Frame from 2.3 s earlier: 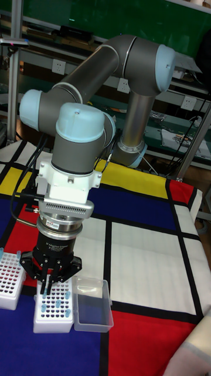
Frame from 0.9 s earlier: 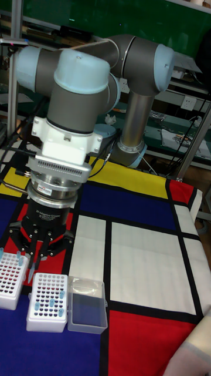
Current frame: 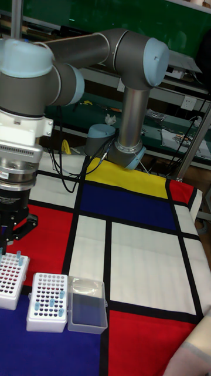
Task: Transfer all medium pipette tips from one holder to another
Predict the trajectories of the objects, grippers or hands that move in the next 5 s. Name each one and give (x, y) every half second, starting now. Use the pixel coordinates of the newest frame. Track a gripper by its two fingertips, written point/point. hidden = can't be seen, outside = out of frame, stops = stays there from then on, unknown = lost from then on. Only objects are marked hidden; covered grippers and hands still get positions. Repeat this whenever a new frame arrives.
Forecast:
black two-finger gripper: (0, 253)/(4, 254) (0, 252)/(2, 253) (0, 251)/(0, 252) (0, 253)/(0, 254) (0, 255)/(2, 256) (2, 256)/(6, 257) (10, 263)/(17, 263) (17, 268)/(26, 268) (35, 281)/(45, 281) (53, 294)/(63, 294) (57, 298)/(67, 298)

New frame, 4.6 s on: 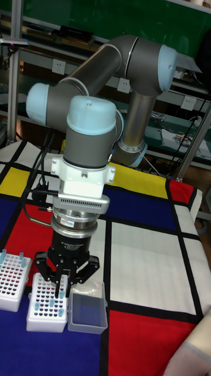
white tip holder with clear lid: (65, 304) (65, 304) (65, 304) (65, 304) (65, 304) (65, 304) (65, 304) (65, 304) (65, 303) (63, 304) (60, 304)
blue pipette tip: (62, 296) (62, 296) (62, 296) (62, 296) (62, 296) (62, 296) (62, 296) (62, 295) (61, 295) (59, 294) (57, 292)
blue pipette tip: (37, 307) (37, 307) (37, 307) (37, 307) (37, 307) (37, 307) (37, 307) (37, 307) (36, 307) (34, 306) (30, 304)
black two-finger gripper: (56, 296)/(67, 297) (57, 298)/(67, 299) (57, 299)/(67, 300) (58, 301)/(68, 302) (57, 300)/(67, 301) (57, 298)/(66, 299) (58, 298)/(66, 299) (58, 298)/(66, 299) (57, 297)/(64, 298) (56, 296)/(62, 297) (54, 293)/(60, 294)

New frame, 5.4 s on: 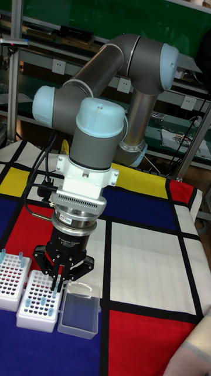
blue pipette tip: (55, 291) (54, 288) (49, 283) (34, 272) (17, 263) (3, 258) hidden hidden hidden hidden hidden
black two-finger gripper: (52, 290)/(59, 292) (51, 285)/(57, 286) (46, 278)/(53, 280) (31, 267)/(38, 268) (14, 259)/(21, 260) (0, 254)/(6, 255) (0, 255)/(0, 256) (0, 257)/(0, 258) (0, 260)/(0, 261) (0, 261)/(2, 262) (0, 262)/(4, 263)

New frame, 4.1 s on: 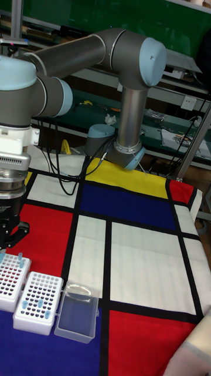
black two-finger gripper: (0, 261)/(0, 262) (0, 262)/(2, 262) (0, 262)/(5, 263) (5, 267)/(14, 268) (12, 277)/(25, 277) (17, 290)/(31, 290) (21, 300)/(35, 300) (21, 303)/(34, 302) (21, 305)/(33, 304) (21, 303)/(33, 302) (21, 302)/(32, 302)

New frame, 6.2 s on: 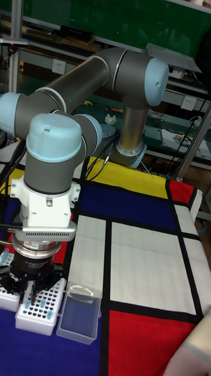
blue pipette tip: (27, 305) (27, 305) (27, 305) (27, 305) (27, 305) (27, 305) (27, 305) (28, 305) (28, 304) (28, 300) (28, 295)
black two-finger gripper: (21, 303)/(33, 303) (21, 304)/(33, 304) (21, 304)/(33, 304) (22, 305)/(33, 305) (22, 306)/(34, 306) (22, 306)/(35, 306) (23, 307)/(33, 307) (23, 307)/(32, 308) (24, 306)/(31, 307) (25, 299)/(32, 300) (26, 293)/(33, 293)

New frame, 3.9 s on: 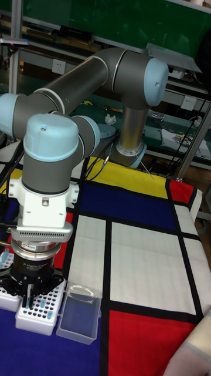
blue pipette tip: (28, 305) (28, 300) (28, 296) (27, 290) (25, 283) (23, 277) (23, 271) (23, 268) (22, 264) (24, 265) (25, 267)
black two-finger gripper: (24, 307)/(31, 308) (25, 301)/(32, 302) (26, 294)/(33, 295) (24, 287)/(31, 288) (22, 280)/(29, 281) (21, 273)/(28, 274) (21, 267)/(27, 268) (20, 264)/(27, 264) (20, 260)/(26, 261) (21, 261)/(28, 262) (23, 262)/(29, 263)

